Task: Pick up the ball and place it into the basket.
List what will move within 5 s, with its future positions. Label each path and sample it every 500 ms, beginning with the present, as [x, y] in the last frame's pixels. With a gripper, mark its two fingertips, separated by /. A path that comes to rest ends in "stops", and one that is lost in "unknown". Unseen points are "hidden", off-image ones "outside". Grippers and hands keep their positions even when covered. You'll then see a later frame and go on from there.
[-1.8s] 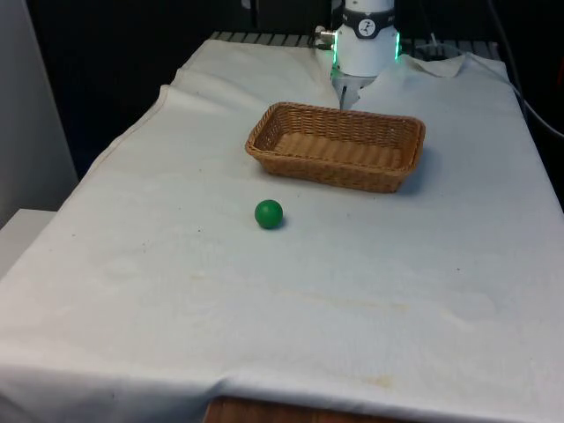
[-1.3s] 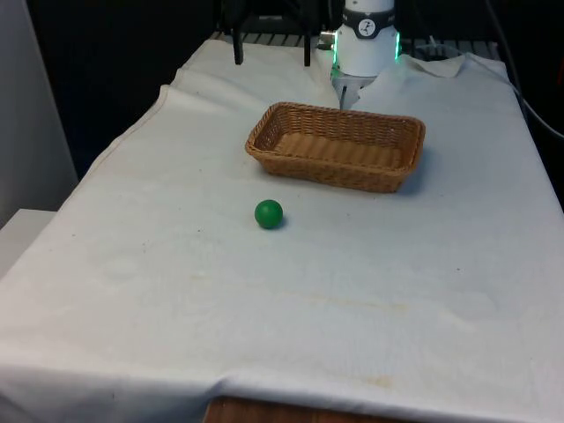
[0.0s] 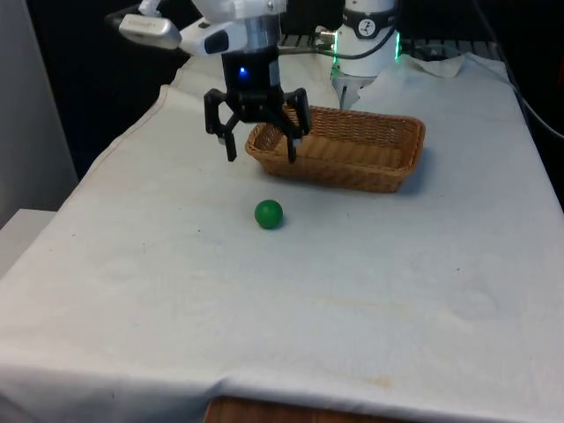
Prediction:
green ball: [269, 214] [269, 214] [270, 214] [272, 215] [280, 216] [277, 206] [276, 173] [274, 142] [272, 115] [271, 99] [276, 85]
black two-finger gripper: [232, 159]/[293, 160] [242, 186]/[301, 187] [250, 202]/[304, 203] [255, 209]/[305, 210] [265, 215]/[296, 216] [262, 205]/[293, 206] [261, 173]/[293, 173] [259, 142]/[291, 141] [256, 116]/[289, 115] [255, 100]/[287, 98] [261, 87]/[292, 85]

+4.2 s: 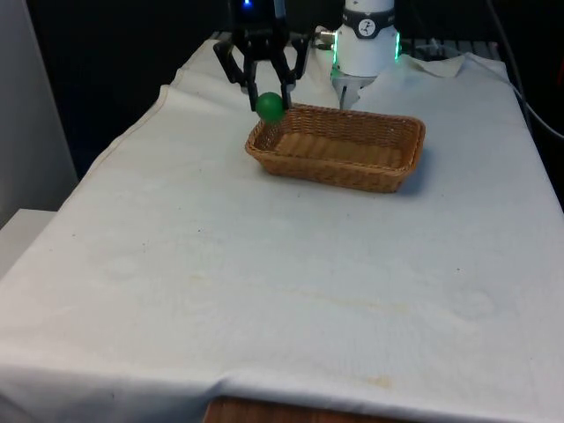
green ball: [271, 107] [271, 93] [280, 80] [298, 78] [317, 93] [327, 116] [334, 130] [343, 145] stops
black two-finger gripper: [255, 108]/[287, 107] [256, 94]/[286, 93] [265, 82]/[296, 79] [283, 79]/[313, 77] [303, 94]/[331, 93] [314, 116]/[341, 116] [320, 130]/[347, 130] [308, 123]/[360, 125] [318, 113]/[372, 113] [328, 99]/[385, 95] [340, 84]/[402, 76]

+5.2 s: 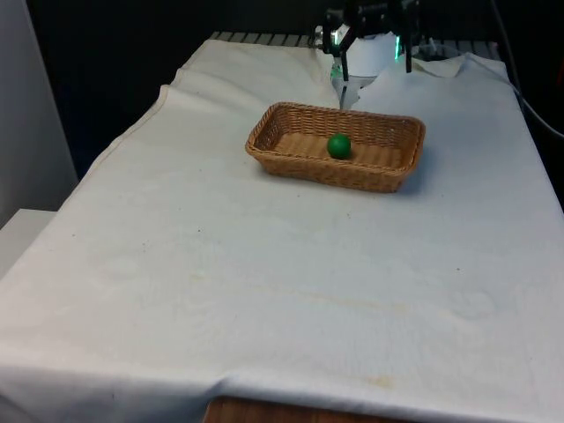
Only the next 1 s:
black two-finger gripper: [345, 78]/[409, 70] [346, 70]/[411, 63] [346, 61]/[414, 57]

